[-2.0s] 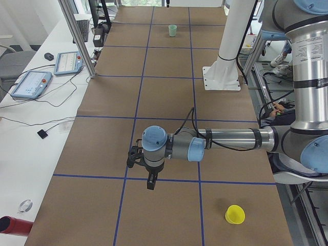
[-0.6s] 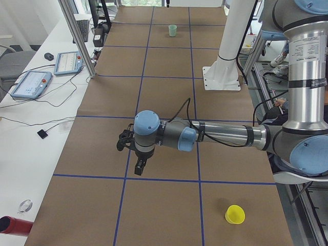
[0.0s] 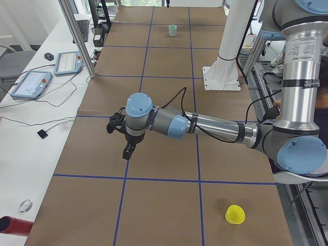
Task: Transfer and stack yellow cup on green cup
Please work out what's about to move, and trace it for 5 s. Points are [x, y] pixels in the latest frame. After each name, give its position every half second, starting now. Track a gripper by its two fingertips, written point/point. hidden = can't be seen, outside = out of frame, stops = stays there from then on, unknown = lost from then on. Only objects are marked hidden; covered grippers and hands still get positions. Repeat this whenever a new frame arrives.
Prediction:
robot's left gripper: [128, 157]/[137, 141] [125, 139]/[135, 125] [126, 133]/[131, 117] [125, 132]/[128, 116] [125, 135]/[123, 120] [135, 145]/[126, 134] [161, 157]/[145, 154] [183, 171]/[165, 174] [203, 176]/[188, 186] [216, 179]/[206, 194] [229, 192]/[221, 208]

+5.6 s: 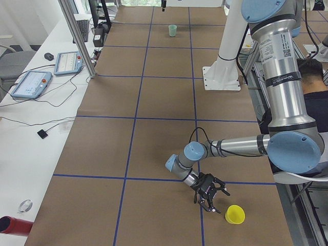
yellow cup: [235, 215] [235, 215] [236, 214] [237, 214] [238, 214] [239, 213] [240, 214] [236, 219] [229, 228] [210, 235] [183, 239]
robot's left gripper: [229, 196]/[220, 212] [231, 202]/[222, 219] [235, 202]/[229, 220] [237, 203]/[232, 220] [239, 204]/[234, 222] [239, 206]/[235, 221] [240, 208]/[235, 221] [241, 212]/[235, 225] [235, 223]/[225, 235] [216, 239]/[202, 245] [192, 244]/[176, 244]

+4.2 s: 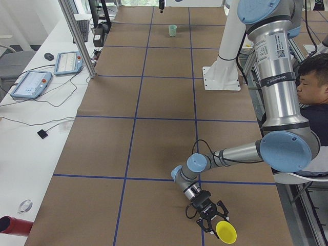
yellow cup: [226, 232] [199, 236] [176, 239] [164, 240] [155, 220] [147, 189] [140, 158] [142, 131] [146, 103] [150, 88] [154, 75]
robot's left gripper: [229, 230]/[217, 240] [205, 242]/outside [183, 244]/[167, 242] [166, 245]/[153, 239] [150, 229]/[142, 218] [136, 196]/[135, 184] [138, 165]/[142, 155] [139, 134]/[146, 126] [141, 110]/[150, 105] [149, 91]/[158, 88] [152, 72]/[162, 70]
robot's right gripper: [162, 15]/[161, 12] [161, 15]/[160, 11] [161, 15]/[160, 11] [161, 15]/[160, 11] [161, 15]/[160, 12] [161, 15]/[160, 12] [162, 15]/[160, 12] [160, 15]/[159, 12] [158, 13]/[156, 11] [153, 10]/[151, 9] [151, 13]/[150, 14]

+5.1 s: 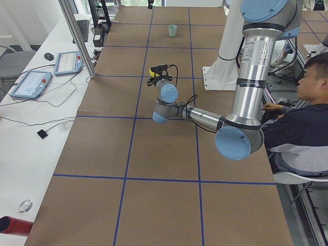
yellow cup: [155, 74] [157, 71] [159, 67] [162, 64] [164, 62] [166, 60] [166, 60] [167, 60] [167, 60] [166, 59] [161, 54]
robot's left gripper: [152, 71]/[162, 69] [152, 71]/[161, 69] [153, 69]/[162, 68] [157, 68]/[167, 68] [160, 66]/[169, 65] [163, 64]/[172, 63] [163, 63]/[173, 63] [164, 64]/[173, 63] [164, 64]/[173, 63] [164, 64]/[174, 63] [163, 65]/[176, 64]
robot's right gripper: [151, 14]/[150, 15] [153, 28]/[153, 29] [160, 37]/[161, 37] [164, 43]/[165, 42] [165, 49]/[165, 47] [165, 52]/[165, 49] [164, 54]/[164, 51] [166, 57]/[165, 54] [166, 57]/[166, 56] [166, 57]/[166, 57] [164, 55]/[164, 55]

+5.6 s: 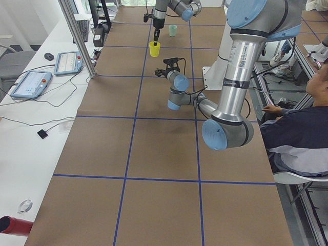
yellow cup: [154, 49] [153, 43] [151, 36] [152, 29] [155, 23] [159, 18] [163, 14] [166, 13] [170, 16] [173, 18] [174, 20]
robot's left gripper: [158, 70]/[170, 68] [151, 86]/[163, 82] [141, 107]/[151, 102] [137, 131]/[147, 124] [132, 152]/[143, 143] [131, 169]/[141, 156] [141, 186]/[151, 170] [158, 187]/[163, 169] stops
robot's right gripper: [154, 44]/[154, 44] [150, 36]/[150, 36] [150, 30]/[150, 30] [152, 27]/[152, 26] [154, 20]/[154, 20] [158, 13]/[157, 13] [162, 11]/[162, 11] [168, 12]/[168, 12] [172, 15]/[171, 15] [174, 18]/[174, 18] [174, 19]/[174, 19]

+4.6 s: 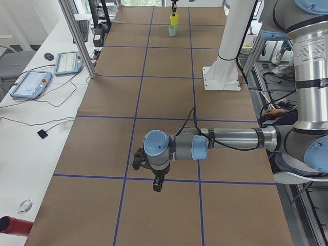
yellow cup: [174, 19] [173, 20] [173, 21] [172, 22] [172, 23] [172, 25] [172, 26] stops
robot's right gripper: [174, 19]/[174, 18] [174, 19]/[174, 19] [172, 20]/[172, 20] [172, 21]/[172, 21] [172, 22]/[172, 22] [172, 22]/[172, 22] [172, 22]/[171, 19] [171, 14]/[170, 10] [172, 5]/[171, 0] stops

